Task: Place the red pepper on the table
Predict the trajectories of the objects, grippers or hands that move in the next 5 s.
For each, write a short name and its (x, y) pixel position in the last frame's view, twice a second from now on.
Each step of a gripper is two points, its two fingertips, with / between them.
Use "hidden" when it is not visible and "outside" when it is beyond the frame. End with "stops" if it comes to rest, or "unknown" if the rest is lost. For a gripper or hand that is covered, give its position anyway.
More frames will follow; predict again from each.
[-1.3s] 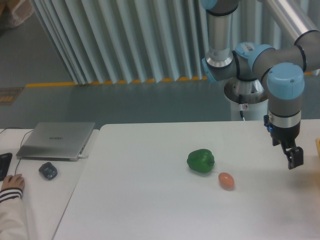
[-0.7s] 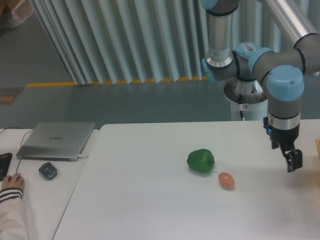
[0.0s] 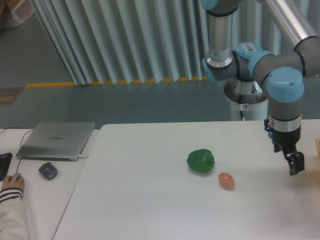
gripper: (294, 173)/(279, 152) (294, 175)/(279, 154) outside outside outside outside outside outside outside outside outside

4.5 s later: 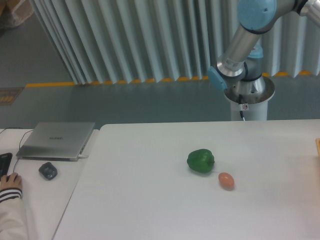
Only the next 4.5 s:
red pepper: hidden hidden hidden hidden (299, 155) (267, 166) (257, 176) (255, 182) (255, 184) (256, 185)
gripper: outside outside outside outside (309, 161)/(305, 149) (273, 171)/(267, 160) (265, 182)/(258, 171) (265, 186)/(259, 176) (265, 187)/(258, 176) (266, 189)/(254, 169)

